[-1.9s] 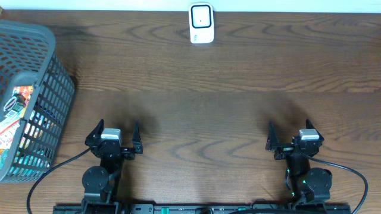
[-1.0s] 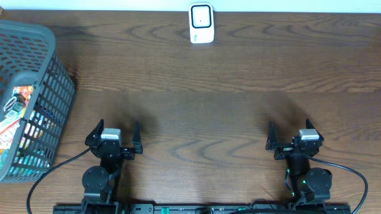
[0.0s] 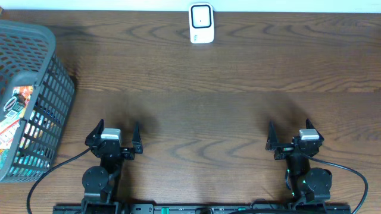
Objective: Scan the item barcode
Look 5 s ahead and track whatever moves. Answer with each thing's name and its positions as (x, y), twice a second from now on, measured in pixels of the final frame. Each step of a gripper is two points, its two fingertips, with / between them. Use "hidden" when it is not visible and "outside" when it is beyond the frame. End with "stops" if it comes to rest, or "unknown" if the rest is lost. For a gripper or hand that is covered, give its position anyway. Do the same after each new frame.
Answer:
robot's left gripper: (104, 119)/(136, 122) (104, 119)/(136, 122) (106, 117)/(138, 122) (90, 115)/(133, 125) (69, 61)/(120, 76) (1, 27)/(52, 21) outside outside/(14, 95) (10, 124)/(36, 106) (19, 128)/(43, 110) (23, 124)/(36, 116)

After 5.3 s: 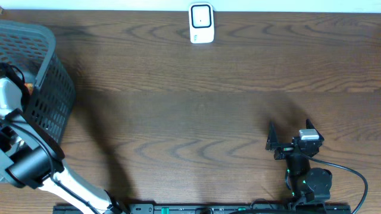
yellow snack bag: hidden (17, 120) (23, 112) (24, 112) (24, 112) (17, 101) (12, 72) (68, 36) (201, 39) (233, 58) (266, 77)
robot's left gripper: (30, 124)/(31, 123) outside outside/(2, 72) (15, 124)/(17, 96) (27, 121)/(27, 108) (10, 109)/(10, 103) outside (58, 15)/(59, 10) (202, 32)/(207, 30) (244, 56)/(257, 56) outside

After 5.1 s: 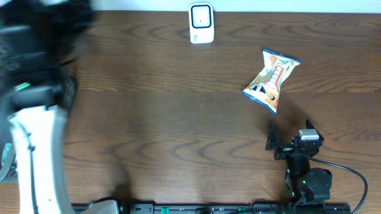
light teal wipes packet: (15, 158) (15, 158) hidden hidden hidden hidden hidden (172, 48) (215, 60) (232, 73) (231, 73)
robot's left gripper: (54, 4)/outside outside (1, 153)/(12, 132) (15, 162)/(27, 145) (17, 156)/(18, 155) outside (48, 13)/(49, 12) (178, 42)/(179, 41) (210, 52)/(211, 52) (234, 73)/(253, 75) (174, 26)/(190, 24)

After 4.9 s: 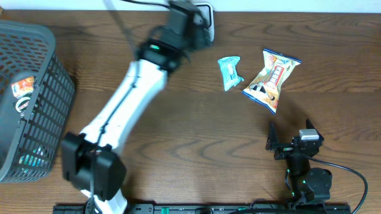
light teal wipes packet: (230, 73) (238, 75) (247, 78) (252, 79) stops
robot's left gripper: (187, 29)/(210, 28) (197, 50)/(198, 50) (223, 67)/(224, 67) (241, 60)/(242, 60) (143, 24)/(161, 19) outside outside (17, 150)/(28, 123) (28, 161)/(32, 134) (33, 164)/(35, 148) (26, 153)/(27, 151)

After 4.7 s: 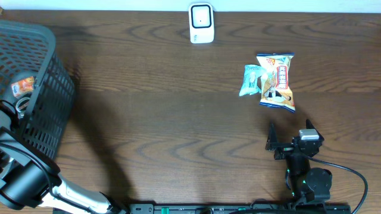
small teal tissue pack: hidden hidden (96, 8) (160, 23) (209, 47) (220, 71) (230, 90) stops
robot's left gripper: (33, 161)/(34, 154) outside outside (180, 27)/(184, 27) (223, 60)/(238, 61) (184, 34)/(208, 35) (64, 45)/(91, 32) outside/(10, 53) outside/(0, 58) (14, 86)/(22, 69) (21, 90)/(30, 72)

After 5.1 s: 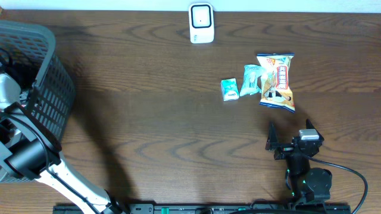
yellow snack bag: (276, 81) (276, 81) (276, 81) (276, 81) (276, 81) (276, 81) (276, 81) (278, 81) (288, 78) stops
light teal wipes packet: (251, 80) (251, 80) (251, 80) (251, 80) (251, 80) (251, 80) (251, 80) (255, 82) (265, 90) stops
small teal tissue pack: (230, 90) (230, 90) (230, 90) (230, 90) (230, 90) (230, 90) (231, 90) (238, 93) (248, 99) stops
small orange tissue pack: hidden hidden hidden hidden (71, 2) (162, 22) (219, 66) (231, 75) (244, 82) stops
robot's left gripper: (23, 92)/(32, 73) (22, 92)/(30, 74) (22, 97)/(29, 85) (18, 91)/(19, 90) outside (176, 23)/(177, 23) (212, 71)/(213, 71) (234, 80)/(237, 80) (221, 67)/(240, 68) (78, 2)/outside outside

